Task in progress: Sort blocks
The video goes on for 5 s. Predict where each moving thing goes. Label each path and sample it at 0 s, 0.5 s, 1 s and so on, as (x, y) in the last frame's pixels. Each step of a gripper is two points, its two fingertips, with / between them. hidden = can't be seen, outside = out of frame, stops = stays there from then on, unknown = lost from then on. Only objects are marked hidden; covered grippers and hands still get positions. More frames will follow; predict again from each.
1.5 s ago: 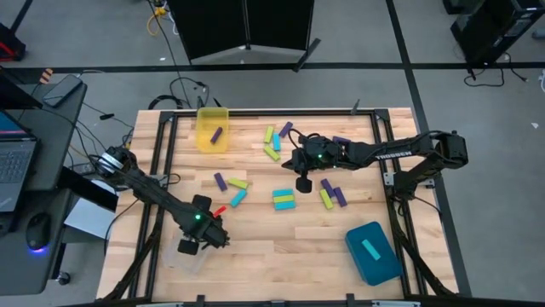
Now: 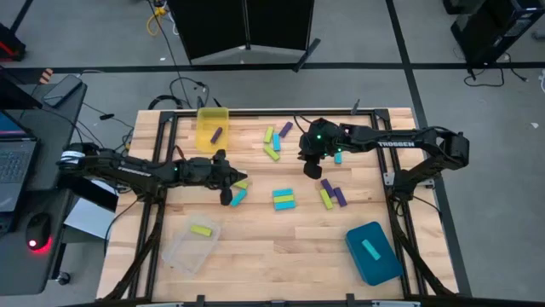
purple block: hidden hidden (221, 182) (221, 182) hidden hidden hidden hidden hidden (214, 136) hidden
robot's left gripper: (247, 177)/(247, 177) (229, 183)/(229, 183) (216, 181)/(216, 183) (222, 176)/(218, 186) (223, 176)/(217, 185) (219, 181)/(217, 186) (221, 161)/(222, 166) (210, 130)/(214, 133) (211, 129)/(215, 131) (211, 125)/(219, 132) (234, 128)/(239, 135)
robot's right gripper: (298, 160)/(298, 156) (299, 170)/(300, 163) (299, 176)/(300, 168) (300, 173)/(300, 165) (301, 174)/(301, 166) (302, 174)/(302, 167) (302, 175)/(303, 167) (302, 174)/(302, 167) (302, 174)/(302, 166) (302, 174)/(302, 167) (300, 189)/(300, 182)

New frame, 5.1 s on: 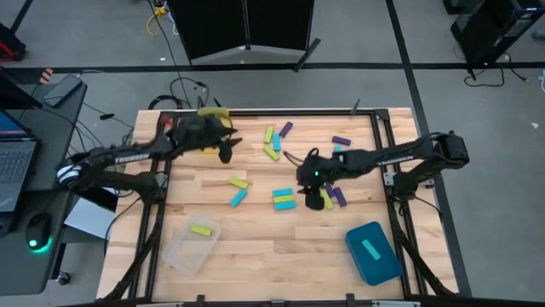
light blue block: (283, 193) (282, 189) (280, 182) (277, 174) stops
lime green block: (284, 199) (284, 199) (281, 194) (277, 188) stops
light blue block: (285, 206) (285, 206) (285, 205) (284, 204) hidden hidden hidden hidden (367, 248) stops
light blue block: (371, 250) (371, 250) (371, 250) (371, 250) (371, 250) (371, 250) hidden (381, 263) stops
robot's left gripper: (238, 131)/(243, 139) (246, 146)/(248, 156) (246, 146)/(248, 157) (246, 148)/(248, 159) (246, 148)/(248, 158) (246, 147)/(248, 158) (246, 147)/(248, 157) (246, 147)/(248, 158) (246, 151)/(248, 162) stops
robot's right gripper: (298, 194)/(298, 186) (285, 207)/(286, 199) (288, 211)/(288, 203) (290, 213)/(290, 207) (313, 224)/(315, 218) (363, 249)/(369, 245) (367, 252)/(373, 249) (366, 248)/(377, 240) (330, 213)/(340, 205) (322, 208)/(332, 200) (324, 211)/(333, 204)

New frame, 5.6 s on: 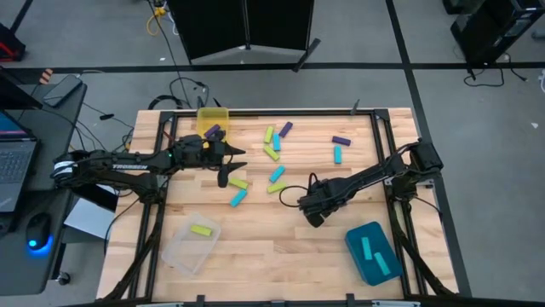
lime green block: hidden hidden (272, 177) (267, 177) (264, 179) (262, 181) (247, 184) hidden hidden hidden hidden
robot's left gripper: (246, 153)/(247, 163) (248, 152)/(249, 162) (253, 158)/(254, 169) (262, 167)/(259, 183) (266, 171)/(262, 185) (264, 176)/(262, 183) (256, 183)/(254, 190) (210, 218)/(208, 224) (200, 233)/(199, 239) (202, 236)/(200, 242) (202, 236)/(199, 245)
robot's right gripper: (325, 209)/(329, 206) (299, 201)/(302, 196) (274, 185)/(277, 179) (267, 183)/(270, 177) (265, 186)/(268, 179) (264, 190)/(266, 182) (270, 190)/(274, 178) (273, 179)/(273, 178) stops

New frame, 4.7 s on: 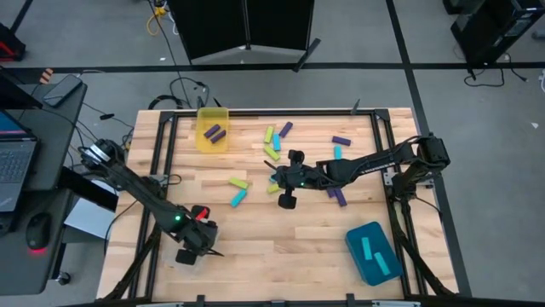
lime green block: (272, 153) (272, 153) (272, 153) (272, 153) (272, 153) (272, 153) (272, 153) (272, 153) (272, 153) (269, 158) (264, 165)
robot's left gripper: (202, 236)/(200, 243) (198, 232)/(196, 243) (202, 228)/(202, 229) (226, 195)/(226, 195) (246, 166)/(246, 166) (244, 160)/(244, 160) (242, 157)/(242, 157) (241, 155)/(241, 156) (241, 155)/(241, 156) (241, 157)/(241, 157) (241, 160)/(242, 162)
robot's right gripper: (272, 178)/(272, 177) (272, 180)/(273, 177) (276, 179)/(276, 177) (280, 173)/(280, 172) (274, 165)/(275, 162) (271, 160)/(276, 153) (270, 157)/(276, 151) (274, 160)/(279, 154) (276, 160)/(278, 156) (274, 161)/(276, 157) (270, 174)/(271, 168)

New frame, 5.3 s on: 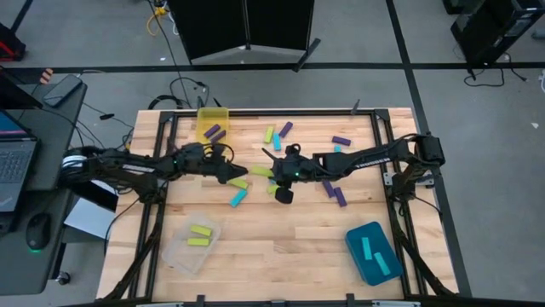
lime green block: (262, 171) (262, 171) (263, 170) (254, 179) (231, 201) (201, 228) (193, 246) (187, 251) (185, 253) stops
robot's left gripper: (247, 169)/(249, 172) (258, 170)/(259, 173) (260, 169)/(261, 170) (257, 172)/(256, 174) (227, 200)/(227, 202) (196, 228)/(196, 231) (190, 243)/(190, 246) (184, 248)/(185, 251) (177, 246)/(179, 254) (190, 235)/(191, 241) (220, 219)/(220, 219)
robot's right gripper: (269, 177)/(271, 172) (269, 177)/(271, 171) (270, 177)/(272, 170) (276, 170)/(279, 160) (277, 169)/(280, 160) (279, 166)/(281, 158) (279, 165)/(281, 156) (279, 165)/(281, 156) (279, 165)/(281, 156) (279, 165)/(281, 156) (274, 168)/(275, 160)

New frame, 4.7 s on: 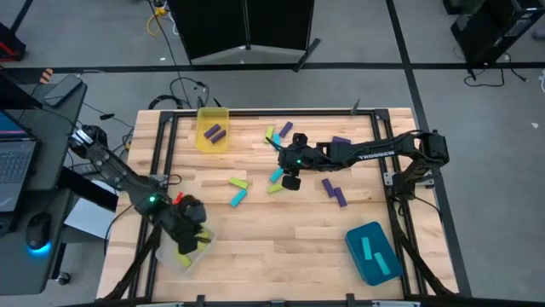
robot's left gripper: (203, 228)/(203, 231) (230, 213)/(230, 213) (243, 202)/(243, 202) (246, 186)/(246, 186) (247, 179)/(247, 180) (246, 179)/(246, 180) (242, 183)/(243, 183) (234, 184)/(234, 184) (253, 176)/(254, 176) (251, 175)/(251, 175) (251, 167)/(251, 167)
robot's right gripper: (279, 165)/(281, 157) (273, 167)/(274, 160) (272, 167)/(274, 160) (273, 168)/(275, 161) (274, 174)/(275, 166) (285, 180)/(287, 171) (283, 185)/(284, 175) (286, 181)/(287, 172) (287, 188)/(288, 178) (284, 183)/(285, 174) (302, 182)/(305, 174)

